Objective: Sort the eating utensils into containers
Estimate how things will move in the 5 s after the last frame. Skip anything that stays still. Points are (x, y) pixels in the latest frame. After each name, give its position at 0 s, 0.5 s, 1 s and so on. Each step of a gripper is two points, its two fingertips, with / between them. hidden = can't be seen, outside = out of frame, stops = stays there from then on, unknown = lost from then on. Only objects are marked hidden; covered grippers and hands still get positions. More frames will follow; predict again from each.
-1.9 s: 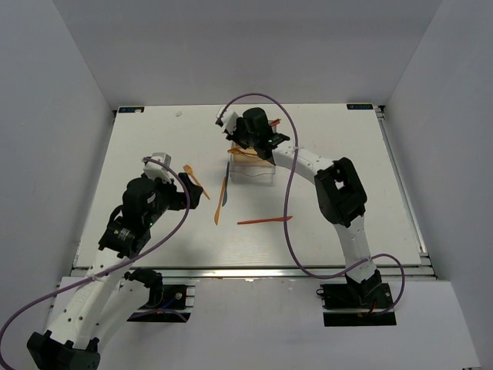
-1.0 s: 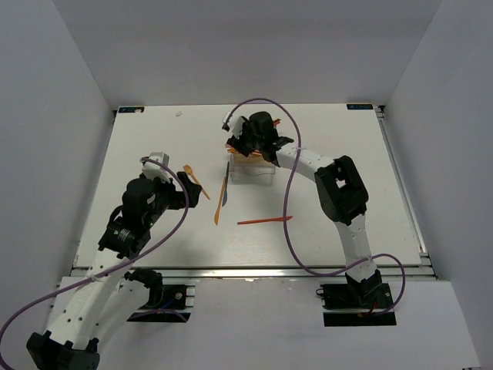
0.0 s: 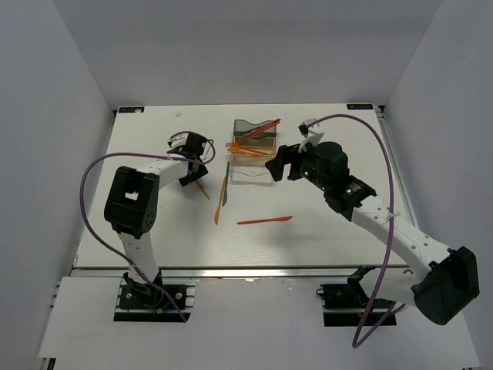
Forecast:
orange plastic fork: (196, 180) (195, 181) (205, 186) (218, 190) (223, 187) (238, 141) (246, 135) (249, 146) (248, 151) stops
robot's left gripper: (187, 182)/(199, 175) (192, 175)/(192, 175) (208, 175)/(208, 175) (220, 179)/(220, 179) (222, 181)/(222, 181) (204, 175)/(224, 173) (189, 187)/(211, 192) (188, 186)/(210, 192) (185, 186)/(208, 191) (184, 186)/(207, 192) (172, 190)/(197, 189)
robot's right gripper: (266, 163)/(287, 157) (260, 167)/(279, 160) (237, 179)/(252, 177) (215, 163)/(228, 164) (213, 165)/(213, 165) (219, 127)/(219, 127) (242, 115)/(242, 115) (236, 136)/(236, 136) (235, 146)/(235, 145) (230, 145)/(236, 135) (258, 149)/(281, 141)

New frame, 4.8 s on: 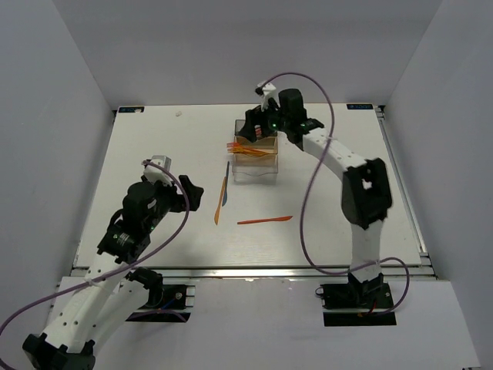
red-orange plastic knife: (265, 220) (265, 220) (265, 220) (265, 220) (266, 220) (267, 212) (272, 196) (276, 188) (279, 189) (275, 162) (265, 151)
robot's left gripper: (177, 187)/(202, 188) (196, 192)/(219, 196) (250, 197)/(263, 212) (250, 213)/(257, 223) (258, 225)/(258, 225) (255, 225)/(255, 225) (265, 202)/(265, 202) (267, 200)/(267, 200) (270, 202)/(270, 202) (199, 177)/(228, 182) (177, 192)/(205, 195)
robot's right gripper: (239, 133)/(254, 123) (294, 184)/(318, 186) (313, 189)/(338, 193) (312, 195)/(336, 196) (311, 196)/(335, 196) (319, 191)/(342, 195) (286, 193)/(300, 198) (276, 187)/(286, 190) (275, 184)/(275, 184) (278, 154)/(278, 154) (267, 144)/(267, 144)

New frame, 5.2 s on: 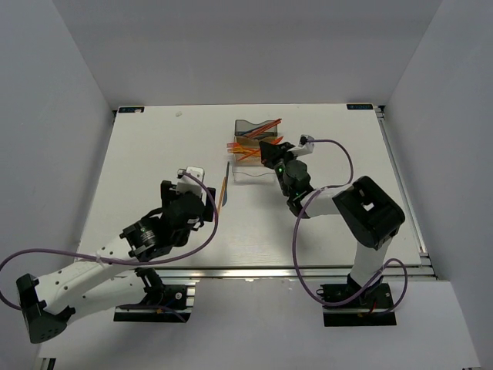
red-orange plastic knife: (260, 149) (257, 155) (256, 165) (255, 174) stops
orange plastic knife: (220, 202) (220, 202) (220, 202) (220, 202) (220, 202) (220, 202) (220, 202) (220, 202) (220, 202) (216, 212) (212, 225)
robot's left gripper: (179, 193)/(208, 198) (183, 194)/(211, 199) (184, 194)/(212, 199) (184, 194)/(211, 199) (197, 198)/(224, 202) (209, 197)/(227, 198) (212, 191)/(223, 191) (216, 192)/(224, 193) (216, 192)/(221, 192) (217, 194)/(217, 194) (214, 213)/(214, 213)
robot's right gripper: (263, 141)/(263, 141) (259, 149)/(259, 149) (254, 153)/(263, 156) (269, 134)/(287, 143) (272, 143)/(293, 150) (281, 158)/(301, 161) (277, 169)/(296, 169) (277, 171)/(296, 172) (278, 172)/(297, 173) (277, 174)/(296, 173) (267, 178)/(282, 181)

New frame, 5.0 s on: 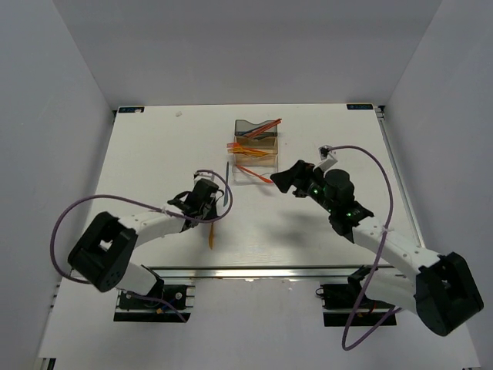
orange plastic knife: (212, 225) (224, 218) (232, 211) (236, 197) (253, 155) (256, 152) (254, 163) (257, 166) stops
robot's left gripper: (213, 213)/(213, 213) (229, 204)/(229, 204) (235, 200)/(235, 200) (214, 191)/(238, 194) (197, 194)/(221, 201) (206, 200)/(228, 209) stops
robot's right gripper: (271, 176)/(287, 178) (235, 187)/(250, 190) (228, 189)/(232, 190) (240, 173)/(240, 173) (262, 134)/(263, 135) (266, 130)/(267, 130) (261, 143)/(268, 146) (269, 149)/(282, 153) (268, 170)/(269, 170) (267, 178)/(277, 184) (264, 180)/(269, 183)

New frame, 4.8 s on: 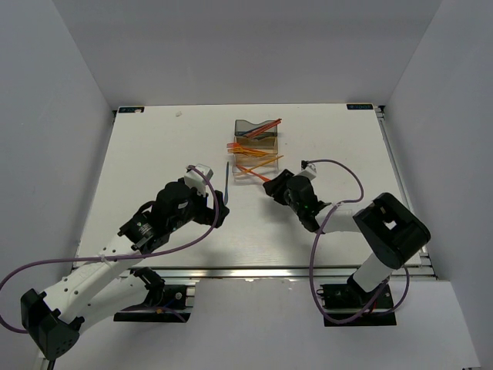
dark blue plastic knife: (226, 185) (226, 185) (226, 185) (226, 185) (226, 185) (226, 185) (226, 185) (226, 185) (217, 209) (256, 214) (280, 214)
robot's left gripper: (206, 200)/(228, 209) (206, 200)/(229, 210) (207, 201)/(229, 210) (206, 201)/(229, 210) (208, 204)/(232, 207) (214, 189)/(230, 190) (219, 184)/(228, 185) (225, 182)/(226, 182) (215, 206)/(215, 206) (226, 203)/(226, 203) (215, 201)/(239, 199)
robot's right gripper: (265, 183)/(272, 187) (264, 176)/(270, 180) (262, 163)/(267, 166) (272, 158)/(283, 164) (280, 151)/(294, 158) (303, 170)/(309, 171) (310, 176)/(318, 176) (310, 177)/(319, 177) (300, 179)/(310, 179) (244, 193)/(258, 195) (264, 180)/(282, 178)

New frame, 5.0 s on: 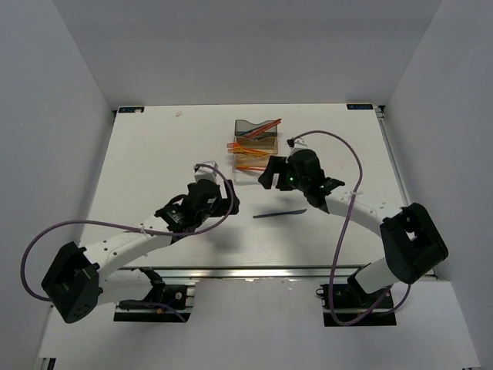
dark blue plastic knife: (280, 214) (280, 214) (280, 216) (276, 219) (259, 181) (254, 164) (256, 160) (257, 155) (256, 157) (256, 164) (254, 167)
robot's left gripper: (214, 202)/(238, 201) (201, 191)/(228, 190) (187, 200)/(213, 205) (185, 199)/(212, 204) (178, 196)/(206, 199) (177, 195)/(205, 198) (179, 196)/(206, 199) (181, 196)/(208, 200) stops
robot's right gripper: (259, 179)/(277, 179) (266, 207)/(279, 192) (266, 224)/(271, 212) (259, 217)/(259, 217) (243, 182)/(243, 182) (267, 123)/(267, 123) (275, 129)/(275, 129) (266, 139)/(266, 139) (259, 145)/(259, 145) (265, 152)/(268, 153) (268, 150)/(276, 153)

